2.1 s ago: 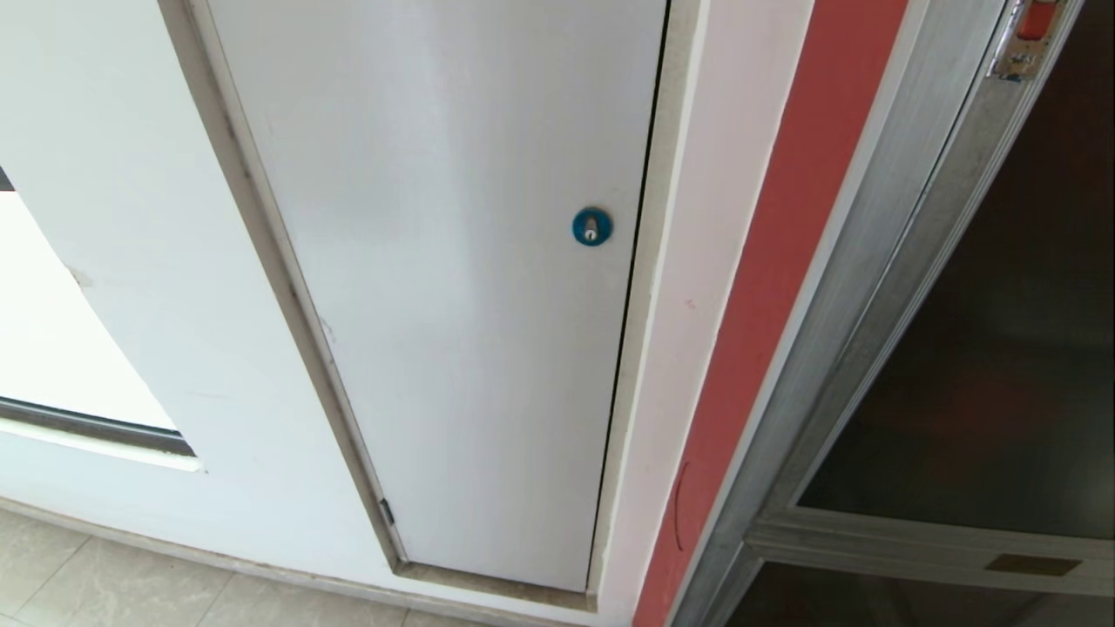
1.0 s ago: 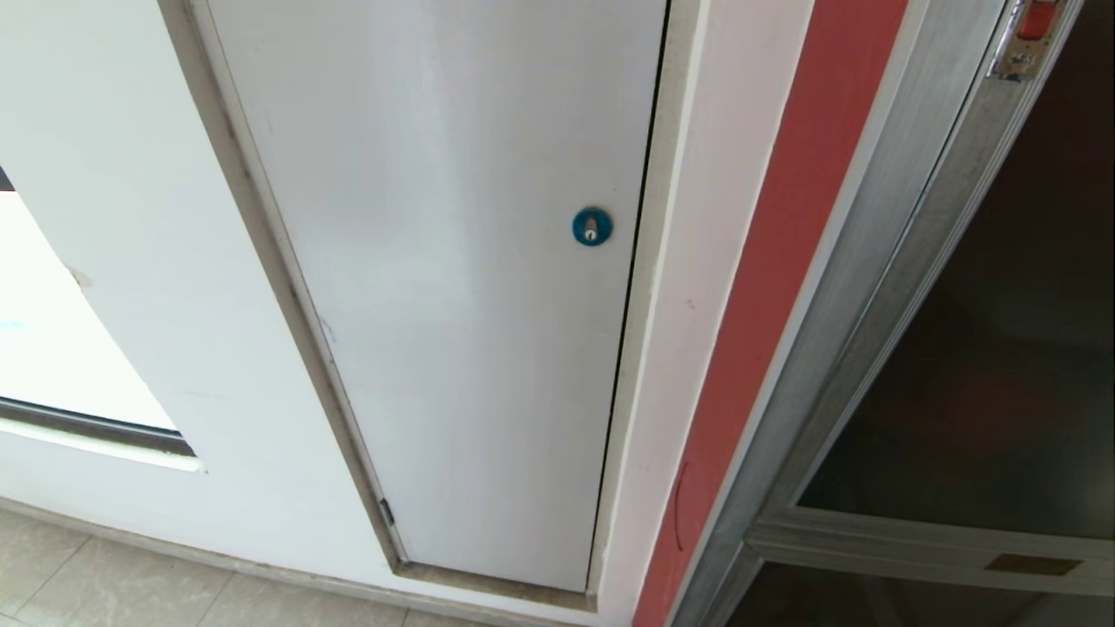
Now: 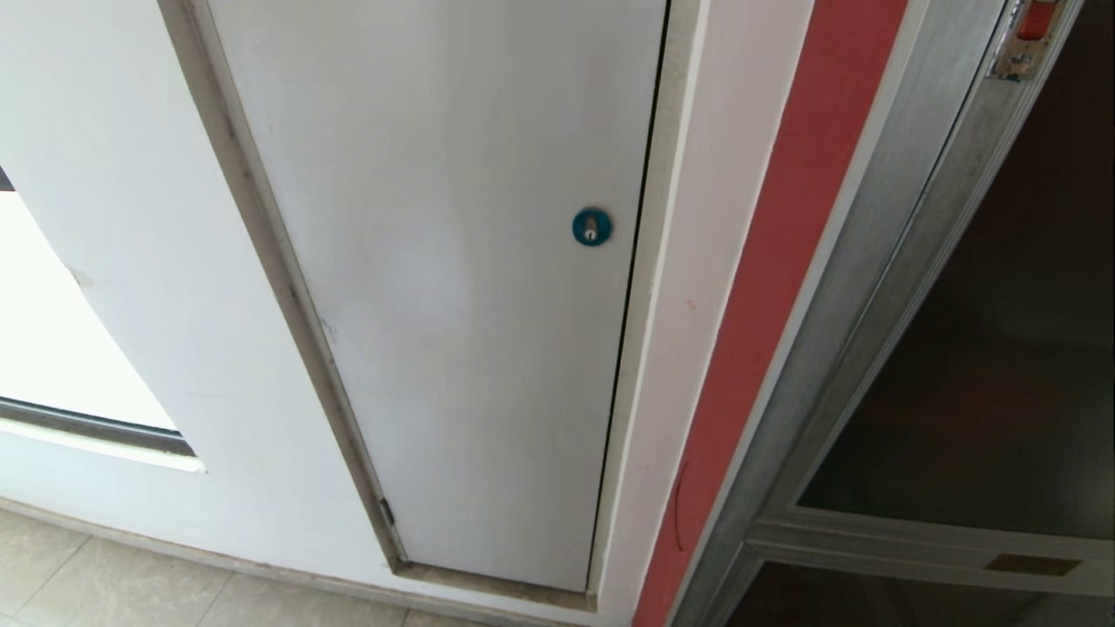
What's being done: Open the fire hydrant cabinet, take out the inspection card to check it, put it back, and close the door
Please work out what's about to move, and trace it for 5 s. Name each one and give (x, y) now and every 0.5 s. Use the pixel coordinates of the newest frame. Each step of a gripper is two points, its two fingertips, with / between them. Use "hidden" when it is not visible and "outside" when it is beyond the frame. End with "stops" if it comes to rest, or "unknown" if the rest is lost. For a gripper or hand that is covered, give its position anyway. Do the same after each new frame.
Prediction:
robot's right gripper: outside outside outside outside outside outside outside outside outside outside (1057, 7)/(1056, 9)

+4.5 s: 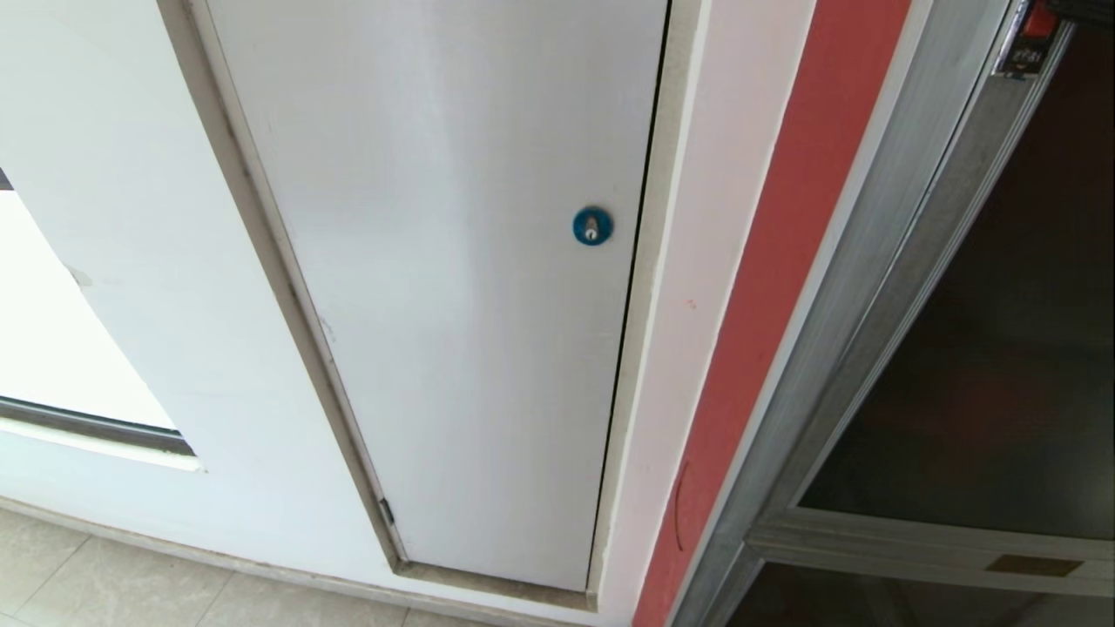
robot's right gripper: outside (1058, 6)/(1057, 9) (1046, 22)/(1046, 25) (1042, 31)/(1042, 33) (1052, 25)/(1052, 27) (1109, 15)/(1107, 18) outside outside outside (1063, 117)/(1065, 117) (1077, 70)/(1088, 70)

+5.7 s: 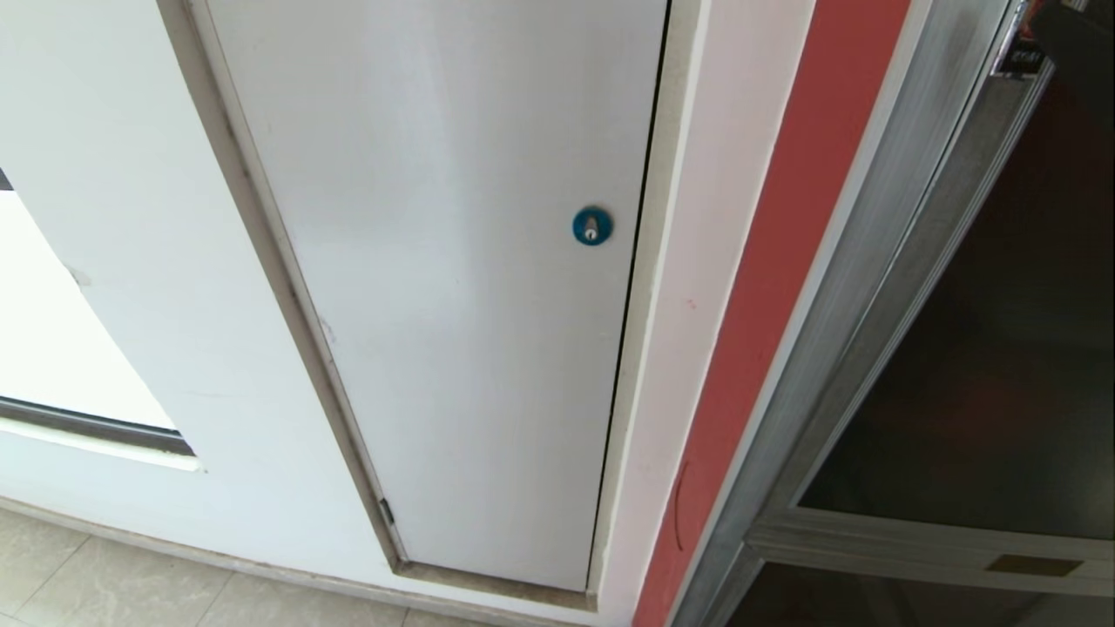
metal-framed glass cabinet door: (988, 340) (988, 340) (988, 340) (988, 340) (988, 340) (988, 340) (991, 341) (994, 348) (997, 356) (999, 364) (998, 366)
robot's right gripper: (1063, 4)/outside outside outside outside outside outside outside outside outside outside outside

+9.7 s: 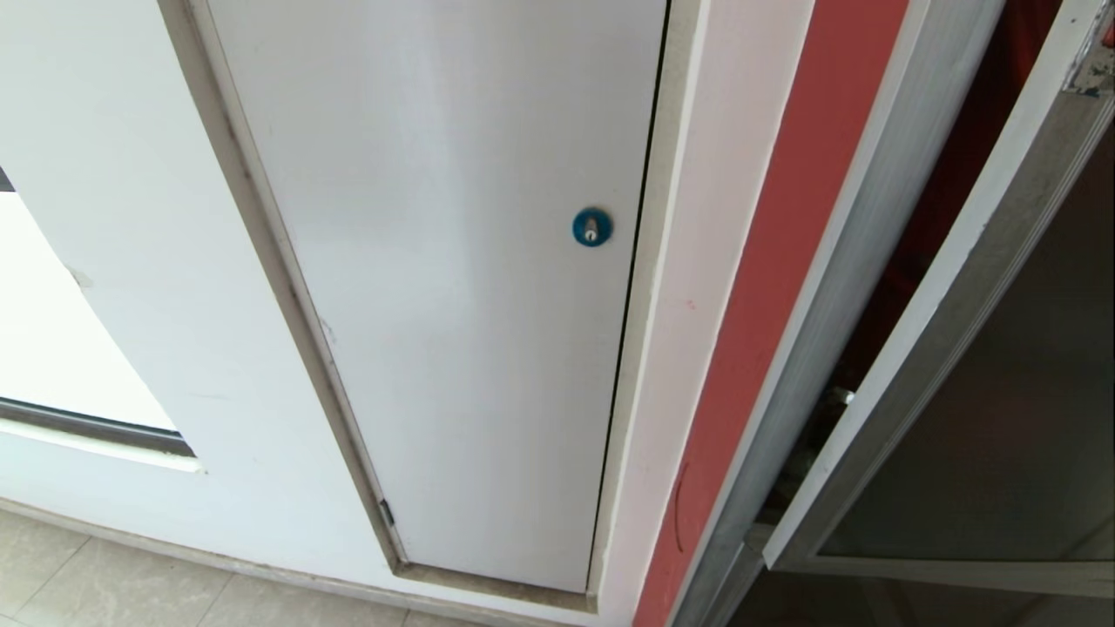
robot's left gripper: outside outside outside outside outside (92, 482)/(95, 485) (389, 348)/(391, 349) (597, 310)/(599, 312) (739, 338)/(743, 340) (806, 362)/(811, 364) (828, 354)/(833, 355)

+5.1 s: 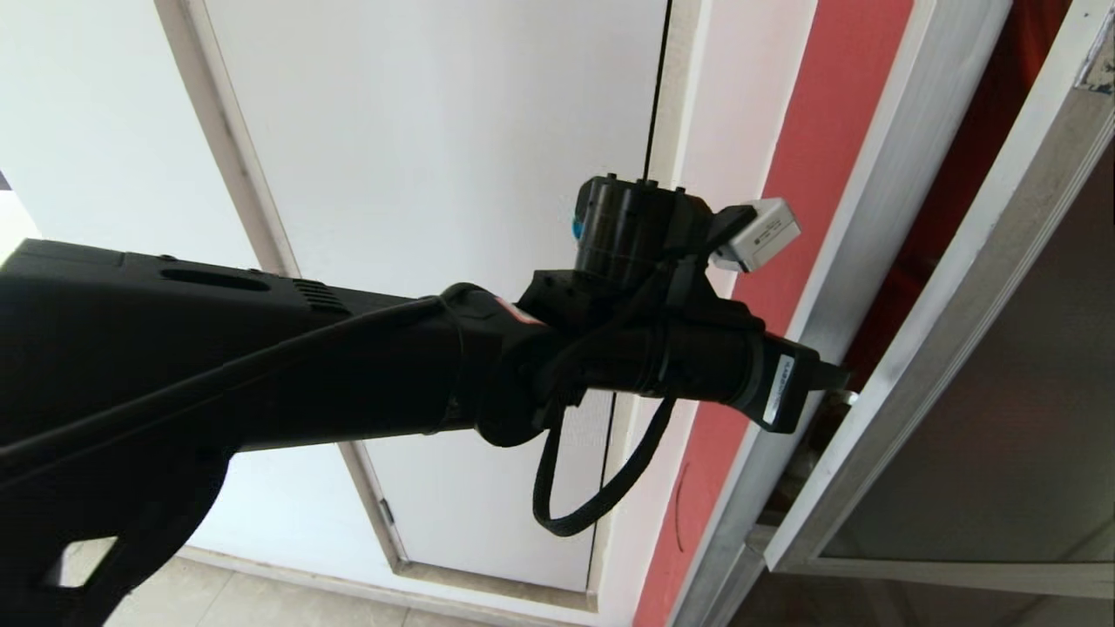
metal-framed glass cabinet door: (1000, 373) (1000, 373) (1000, 374) (1009, 412) (1032, 493) (1054, 564) hidden hidden hidden hidden hidden
robot's left gripper: (830, 354)/(834, 356) (832, 351)/(836, 353) (839, 361)/(843, 363) (883, 375)/(887, 377) (927, 424)/(933, 427) (1055, 506)/(1064, 511) outside outside outside (778, 417)/(782, 419) (567, 430)/(569, 432)

